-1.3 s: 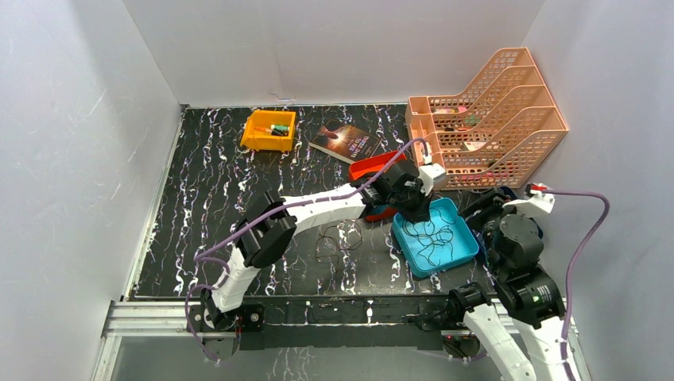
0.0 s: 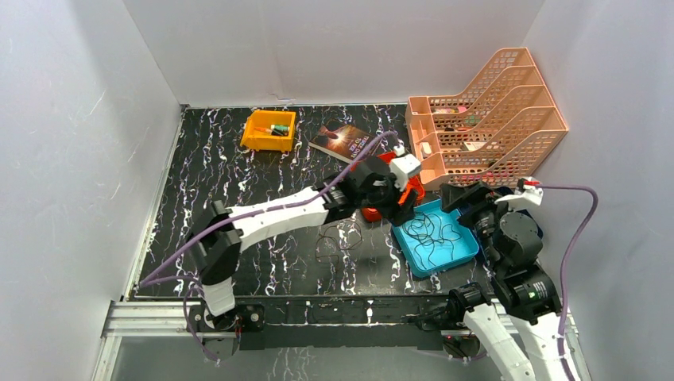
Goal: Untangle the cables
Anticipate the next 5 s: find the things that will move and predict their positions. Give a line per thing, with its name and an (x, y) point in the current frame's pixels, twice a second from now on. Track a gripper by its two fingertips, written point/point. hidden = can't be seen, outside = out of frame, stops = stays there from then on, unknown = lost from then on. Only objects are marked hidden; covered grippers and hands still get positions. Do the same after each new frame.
thin brown cable: (339, 241) (339, 241) (339, 241) (339, 241) (339, 241) (339, 241) (342, 237) (341, 232) (340, 229) (339, 226) (343, 219)
robot's left gripper: (398, 200)/(413, 215) (338, 199)/(358, 212) (314, 224)/(337, 236) (309, 229)/(333, 241) (307, 233)/(329, 240) (313, 233)/(330, 235) (322, 230)/(323, 230) (322, 201)/(323, 201) (319, 185)/(321, 186) (317, 179)/(318, 180) (314, 178)/(315, 179)
robot's right gripper: (443, 183)/(468, 195) (413, 187)/(439, 192) (396, 193)/(421, 195) (376, 204)/(401, 202) (375, 202)/(400, 201) (375, 202)/(400, 202) (375, 202)/(400, 202) (379, 198)/(403, 191) (355, 210)/(371, 196) (349, 210)/(363, 203) (341, 200)/(345, 198)

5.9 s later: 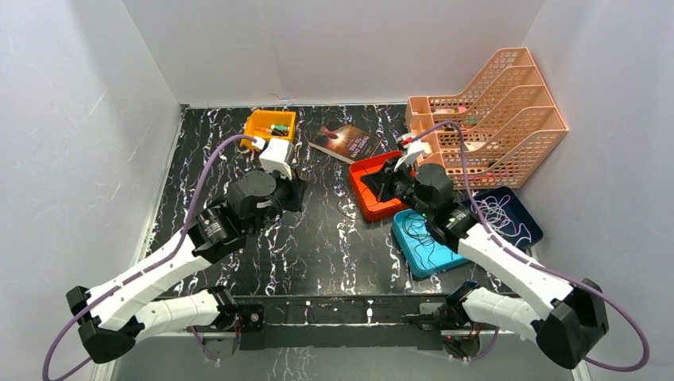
thin brown cable: (356, 200) (387, 188) (392, 187) stops
robot's left gripper: (306, 180)/(308, 181) (303, 179)/(321, 184) (304, 182)/(323, 188) (309, 185)/(328, 192) (314, 188)/(334, 195) (317, 189)/(337, 196) (316, 190)/(336, 196) (315, 193)/(335, 199) (316, 195)/(337, 202) (319, 198)/(340, 205) (320, 200)/(341, 207)
robot's right gripper: (363, 176)/(363, 176) (406, 172)/(406, 172) (441, 170)/(441, 170) (452, 189)/(452, 189) (446, 220)/(446, 220) (441, 233)/(441, 233) (438, 214)/(455, 228) (432, 192)/(446, 199) (418, 210)/(425, 213) (426, 224)/(432, 228) (424, 225)/(433, 230)

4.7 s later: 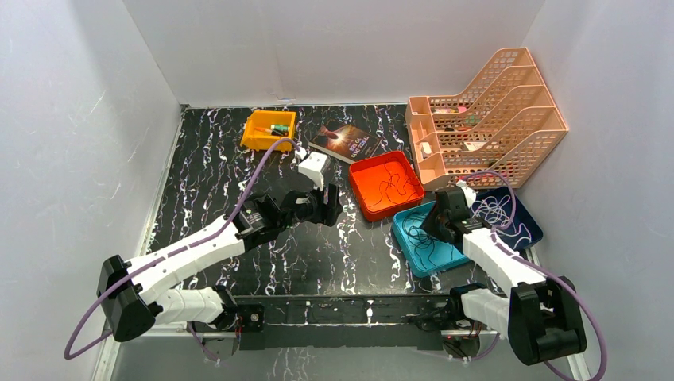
robot's right gripper: (424, 225)/(433, 230) (421, 199)/(436, 207) (431, 201)/(447, 210) (438, 208)/(452, 217) (410, 203)/(419, 205) (415, 207)/(424, 211) (417, 203)/(425, 208) (417, 204)/(422, 207) (420, 203)/(420, 203) (430, 211)/(430, 211) (429, 220)/(429, 220)

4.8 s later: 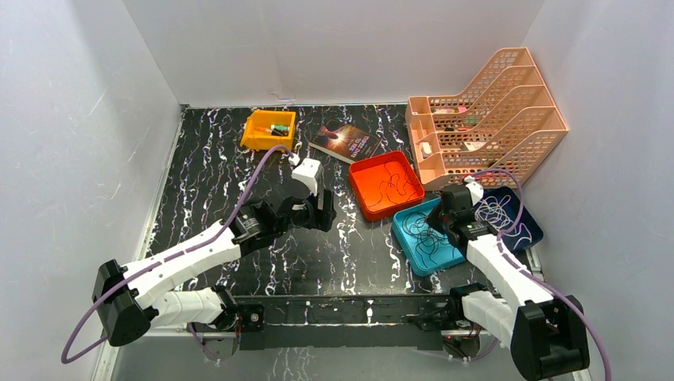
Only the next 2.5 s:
robot's left gripper: (311, 205)/(335, 213) (312, 206)/(335, 213) (312, 206)/(336, 213) (306, 203)/(331, 209) (256, 201)/(291, 200) (231, 212)/(266, 209)
robot's right gripper: (431, 217)/(431, 217) (429, 220)/(429, 220) (430, 200)/(439, 206) (416, 195)/(428, 199) (407, 180)/(429, 179) (430, 178)/(461, 179)

